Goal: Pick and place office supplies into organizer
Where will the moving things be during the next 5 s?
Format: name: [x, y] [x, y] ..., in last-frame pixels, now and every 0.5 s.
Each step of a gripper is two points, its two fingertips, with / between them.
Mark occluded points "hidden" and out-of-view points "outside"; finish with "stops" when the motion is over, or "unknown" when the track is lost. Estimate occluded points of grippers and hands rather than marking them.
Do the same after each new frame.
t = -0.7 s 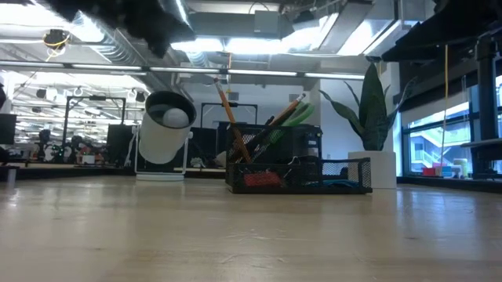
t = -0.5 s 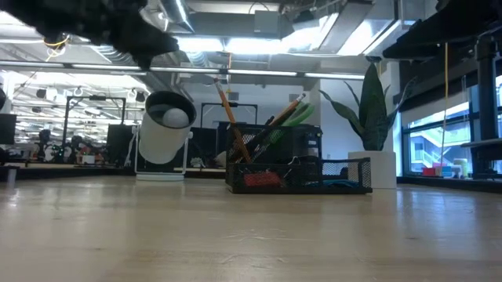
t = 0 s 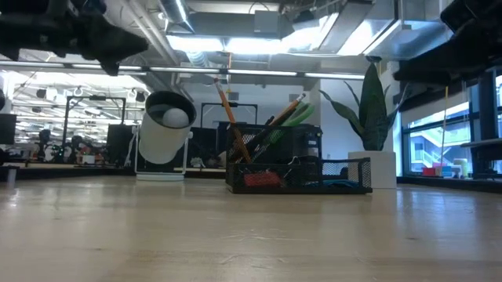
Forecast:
robot's left gripper: [150, 45]/[148, 42] [137, 59]/[137, 57] [136, 71]/[135, 69] [141, 80]/[141, 79] stops
robot's right gripper: [408, 65]/[396, 75] [424, 64]/[410, 75] [428, 68]/[413, 78] [428, 69]/[413, 79] [422, 58]/[409, 64] [405, 47]/[397, 53] [384, 70]/[387, 71] [383, 92]/[383, 93] [384, 87]/[384, 89] stops

